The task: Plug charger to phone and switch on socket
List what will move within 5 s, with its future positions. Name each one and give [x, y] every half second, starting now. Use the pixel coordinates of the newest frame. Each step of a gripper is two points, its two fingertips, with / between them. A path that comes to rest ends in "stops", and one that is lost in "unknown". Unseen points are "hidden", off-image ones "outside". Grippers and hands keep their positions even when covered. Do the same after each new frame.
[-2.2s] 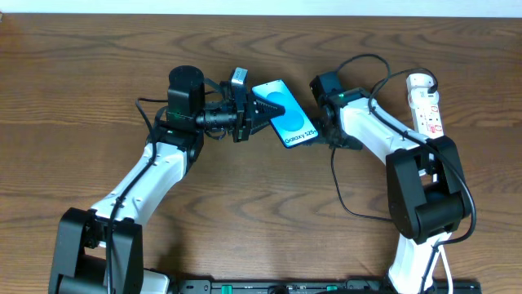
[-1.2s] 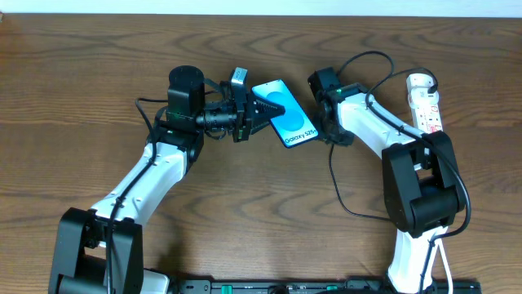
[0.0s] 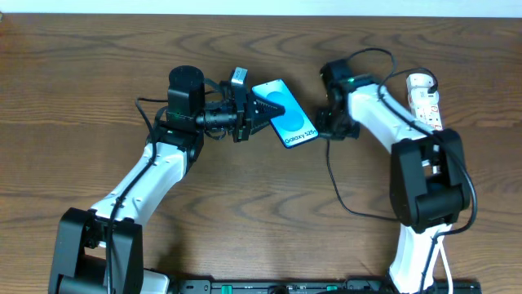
blue-screen Galaxy phone: [285, 114] [281, 101] [293, 93] [299, 100] [299, 100] [299, 99] [299, 100] [298, 99] [297, 98] [294, 89] [293, 81]
robot's left gripper: [283, 111]/[284, 110] [280, 99]/[280, 98] [293, 92]/[293, 91] [299, 99]/[299, 98] [299, 99]/[299, 98] [299, 97]/[299, 96] [299, 97]/[299, 97] [299, 98]/[299, 97] [298, 97]/[298, 97] [295, 94]/[296, 93] [299, 92]/[299, 91]
robot's right gripper: [329, 135]/[329, 135] [360, 128]/[360, 128] [324, 173]/[324, 173] [317, 170]/[317, 170] [316, 168]/[316, 168] [316, 168]/[316, 168] [315, 165]/[315, 165] [316, 164]/[316, 164] [313, 156]/[313, 156] [309, 146]/[309, 146] [305, 133]/[305, 133]

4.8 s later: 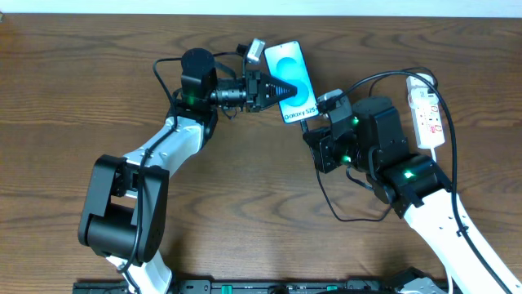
blue-screen Galaxy phone: [291, 82] [296, 81] [303, 85] [305, 86] [302, 84] [311, 81] [323, 78] [321, 89] [312, 103] [310, 110] [311, 116]
robot's left gripper: [298, 91]/[298, 91] [303, 95]/[303, 95] [311, 111]/[311, 112] [310, 96]/[311, 96] [308, 98]/[309, 98] [314, 103]/[314, 103] [330, 91]/[330, 90] [328, 98]/[329, 97] [313, 114]/[313, 113] [316, 120]/[316, 119] [314, 126]/[315, 126]
robot's right gripper: [305, 134]/[305, 134] [302, 139]/[309, 136] [322, 156]/[343, 144] [306, 153]/[322, 148] [309, 139]/[309, 139] [310, 144]/[329, 140] [395, 176]/[449, 175] [410, 181]/[465, 183] stops

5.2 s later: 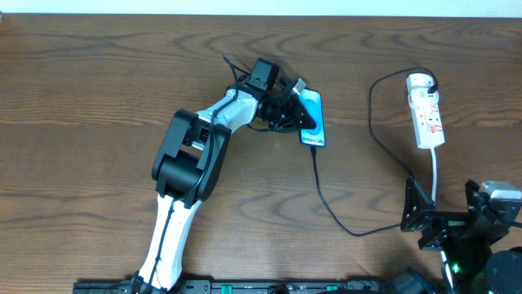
robot's left gripper: [311, 128]/[316, 126] [306, 130]/[314, 127] [300, 128]/[311, 125] [297, 124]/[310, 124] [267, 123]/[284, 123] [167, 100]/[200, 98] [134, 153]/[180, 144] [80, 176]/[128, 154] [77, 193]/[126, 170] [81, 215]/[130, 193] [70, 230]/[119, 206]
robot's right gripper: [410, 179]/[465, 182] [410, 179]/[465, 182] [410, 179]/[465, 182] [410, 179]/[465, 182] [401, 172]/[454, 176] [365, 149]/[409, 161] [458, 102]/[458, 102] [441, 103]/[441, 103] [437, 107]/[437, 107] [430, 111]/[430, 111] [500, 48]/[500, 48]

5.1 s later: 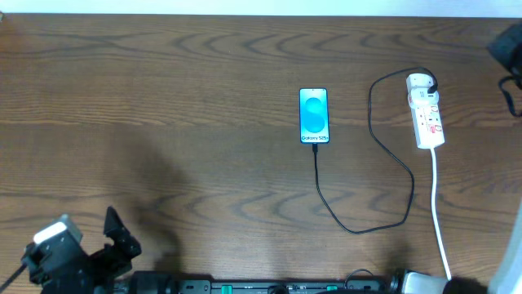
robot's left gripper: [63, 238]/[112, 211] [53, 258]/[100, 227] [57, 279]/[103, 248] [57, 279]/[103, 248] [68, 234]/[114, 212] [105, 188]/[143, 172] [116, 177]/[151, 162] [126, 175]/[160, 162] stops
robot's right gripper: [520, 34]/[520, 34] outside outside [507, 46]/[507, 46] [511, 49]/[513, 50] outside outside outside stops

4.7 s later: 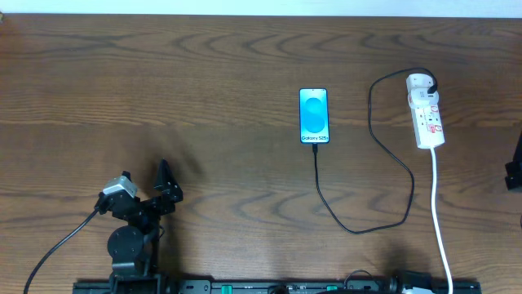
robot's right gripper: outside outside outside outside outside [483, 196]/outside [467, 173]/[520, 200] [445, 155]/[490, 174] [422, 156]/[462, 169] [413, 156]/[450, 167] [404, 163]/[445, 174]

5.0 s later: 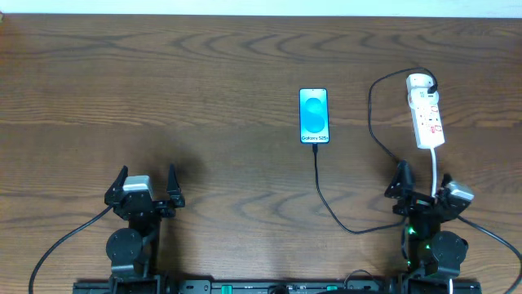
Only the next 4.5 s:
robot's right gripper: [404, 163]/[445, 174] [399, 164]/[443, 172] [398, 165]/[442, 171] [386, 166]/[432, 168] stops

